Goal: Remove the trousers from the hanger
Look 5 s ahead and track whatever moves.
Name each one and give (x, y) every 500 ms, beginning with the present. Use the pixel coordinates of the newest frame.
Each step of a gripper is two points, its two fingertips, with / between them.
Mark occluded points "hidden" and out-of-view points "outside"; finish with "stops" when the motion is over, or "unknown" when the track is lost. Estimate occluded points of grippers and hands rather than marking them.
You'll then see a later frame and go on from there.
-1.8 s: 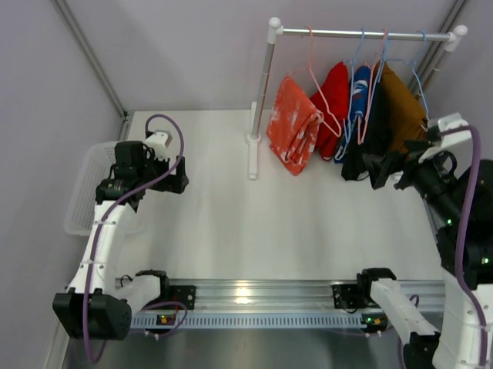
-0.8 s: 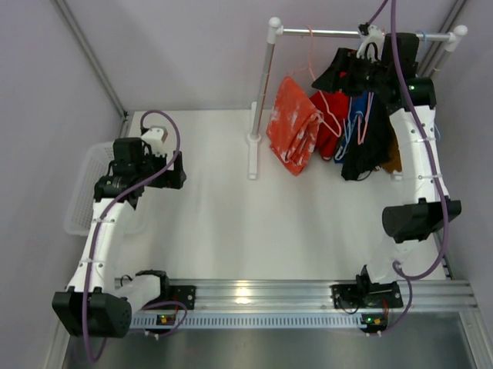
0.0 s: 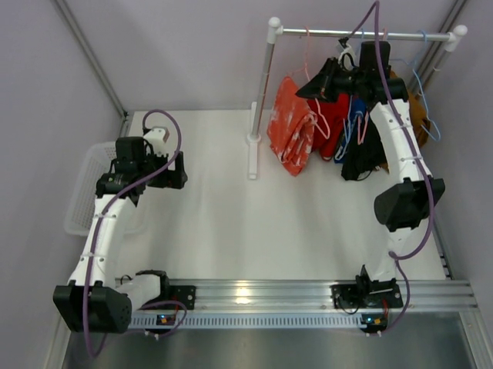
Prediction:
orange-and-white tie-dye trousers: (291, 126) (286, 119) (290, 106) (301, 114) (311, 133) (315, 139) (314, 136) (312, 131) (309, 129) (298, 137) (293, 126)
pink wire hanger: (310, 90) (306, 83) (314, 75) (325, 86) (332, 102) (335, 107) (334, 105) (334, 103) (332, 102) (329, 114) (328, 124)
robot's left gripper: (160, 175)/(187, 178) (164, 171)/(190, 175) (173, 149)/(197, 156) (200, 133)/(224, 148) (265, 147)/(289, 170) (296, 138)/(321, 157) (295, 129)/(318, 141) (291, 126)/(314, 139) (300, 116)/(307, 119) (293, 120)/(296, 121) (292, 99)/(294, 101)
robot's right gripper: (296, 94)/(296, 94) (290, 87)/(290, 87) (299, 68)/(299, 68) (314, 85)/(314, 85) (319, 97)/(319, 97) (319, 101)/(319, 101) (319, 100)/(319, 100) (316, 100)/(316, 100) (316, 96)/(316, 96) (319, 112)/(319, 112) (319, 135)/(319, 135)

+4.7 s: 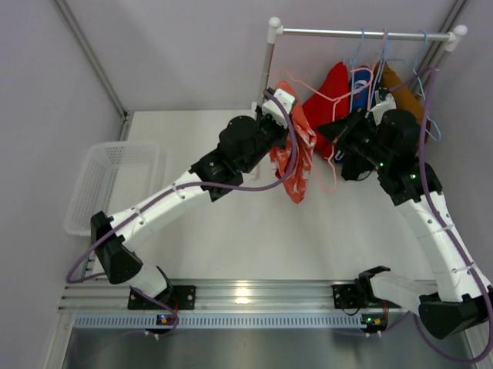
orange-and-white tie-dye trousers: (293, 141) (293, 112) (211, 95) (119, 103) (59, 181) (62, 199) (125, 182) stops
pink wire hanger: (327, 120) (328, 128) (323, 134) (317, 139) (313, 141) (308, 143) (311, 138) (325, 136) (328, 111) (303, 68) (285, 78)
robot's left gripper: (292, 113)/(295, 115) (288, 80)/(291, 82) (231, 28)/(235, 29) (82, 74)/(86, 72) (19, 179)/(22, 176) (50, 173)/(52, 172) (118, 160)/(120, 159) (117, 157)/(144, 149) (113, 127)/(145, 123) (119, 133)/(150, 128) (117, 133)/(148, 127)
robot's right gripper: (318, 127)/(318, 127) (318, 141)/(318, 141) (316, 148)/(316, 148) (311, 145)/(311, 145) (304, 149)/(304, 149) (300, 149)/(300, 149) (301, 145)/(301, 145) (317, 143)/(317, 143) (322, 114)/(322, 114) (292, 73)/(292, 73) (272, 85)/(272, 85)

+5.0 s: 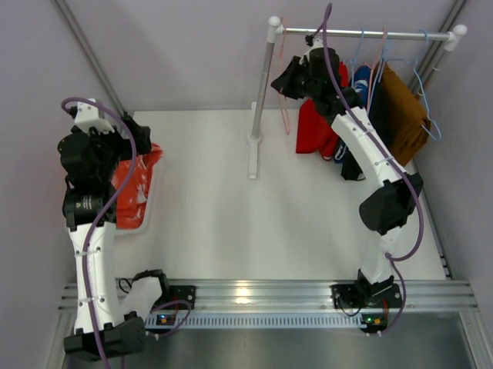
red trousers: (324, 114) (324, 114) (324, 114) (324, 114) (324, 114) (322, 115) (322, 118) (326, 112) (331, 105) (334, 114) (332, 135)
light blue wire hanger: (352, 89) (352, 89) (352, 89) (352, 89) (352, 89) (348, 87) (348, 83) (351, 73) (358, 65) (366, 80) (364, 101)
robot's left gripper: (117, 133)/(148, 127) (117, 133)/(148, 127) (118, 130)/(148, 125) (118, 128)/(149, 123) (118, 128)/(148, 123) (117, 128)/(148, 123) (119, 126)/(149, 121) (119, 122)/(149, 118) (126, 117)/(156, 115) (139, 93)/(169, 98) (232, 106)/(259, 129)
robot's right gripper: (271, 85)/(271, 85) (267, 91)/(273, 93) (274, 92)/(298, 95) (334, 77)/(362, 84) (331, 87)/(354, 96) (326, 88)/(332, 91) (325, 84)/(325, 84) (331, 69)/(331, 69) (335, 56)/(335, 56) (341, 71)/(341, 71) (335, 93)/(335, 93)

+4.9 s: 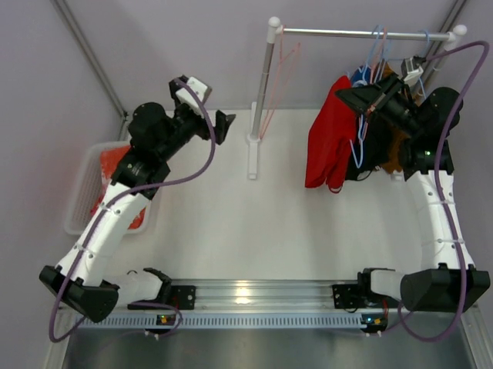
light blue wire hanger: (364, 100) (364, 104) (366, 107) (366, 108) (367, 109) (366, 109) (366, 109) (367, 111) (367, 111) (366, 109) (372, 107)
robot's left gripper: (207, 95)/(235, 115) (296, 140)/(320, 165) (317, 131)/(342, 151) (321, 129)/(347, 149) (322, 136)/(348, 156) (320, 138)/(346, 158) (319, 138)/(345, 157) (323, 135)/(349, 154) (323, 131)/(346, 146) (331, 130)/(332, 130) (324, 123)/(326, 124)
robot's right gripper: (336, 91)/(336, 91) (333, 97)/(333, 97) (336, 98)/(336, 98) (337, 99)/(337, 99) (336, 101)/(336, 101) (336, 101)/(336, 101) (337, 101)/(337, 101) (336, 104)/(336, 104) (336, 104)/(336, 104) (336, 105)/(336, 105) (352, 108)/(352, 108)

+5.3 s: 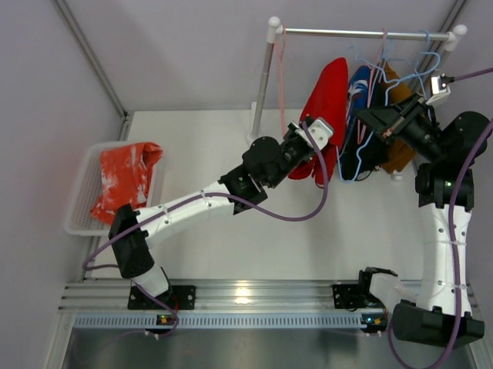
red trousers: (322, 123) (330, 121) (335, 111) (300, 76) (172, 74) (132, 128) (97, 181) (93, 197) (114, 182) stops
light blue wire hanger: (377, 105) (379, 112) (379, 123) (363, 149) (356, 145) (344, 139) (331, 132) (325, 127) (330, 123) (336, 106) (324, 75)
robot's left gripper: (322, 120)/(324, 121) (332, 124)/(333, 125) (338, 72)/(340, 74) (304, 15)/(306, 16) (112, 20)/(115, 20) outside/(2, 151) (33, 199)/(35, 197) (97, 154)/(98, 153) (112, 145)/(137, 144) (95, 111)/(131, 111) (101, 119)/(136, 115)
robot's right gripper: (356, 109)/(356, 109) (363, 113)/(363, 113) (360, 133)/(360, 133) (353, 146)/(353, 146) (348, 142)/(348, 142) (330, 133)/(330, 133) (315, 129)/(315, 129) (315, 128)/(315, 128) (319, 121)/(319, 121) (329, 107)/(329, 107) (308, 75)/(308, 75)

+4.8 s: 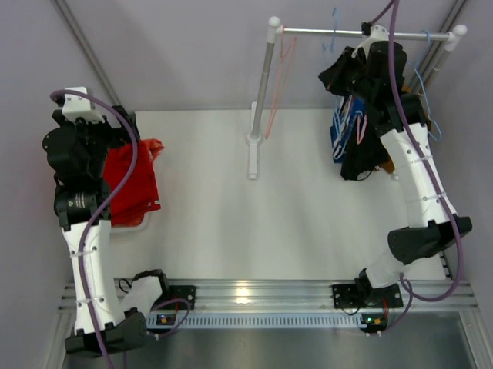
light blue wire hanger: (333, 72) (306, 81) (295, 83) (292, 84) (290, 83) (289, 79) (290, 76) (290, 76) (290, 78) stops
blue patterned trousers: (352, 114) (352, 114) (352, 114) (352, 114) (352, 114) (352, 114) (351, 114) (348, 113) (343, 110) (334, 110) (334, 122)
pink wire hanger: (370, 89) (370, 89) (370, 89) (370, 89) (370, 89) (370, 89) (370, 89) (367, 86) (363, 80) (360, 78) (362, 94)
robot's left gripper: (97, 115)/(133, 113) (102, 120)/(136, 115) (103, 120)/(136, 115) (101, 103)/(135, 100) (115, 94)/(149, 94) (113, 93)/(148, 93) (112, 94)/(147, 93) (113, 94)/(148, 93) (112, 95)/(147, 94) (112, 94)/(148, 94) (168, 85)/(201, 100)
robot's right gripper: (320, 76)/(320, 76) (293, 84)/(293, 84) (285, 87)/(289, 87) (295, 89)/(316, 88) (371, 72)/(393, 77) (358, 88)/(372, 95) (352, 90)/(363, 96) (350, 82)/(353, 84) (350, 81)/(350, 81) (351, 62)/(351, 62) (351, 83)/(351, 83)

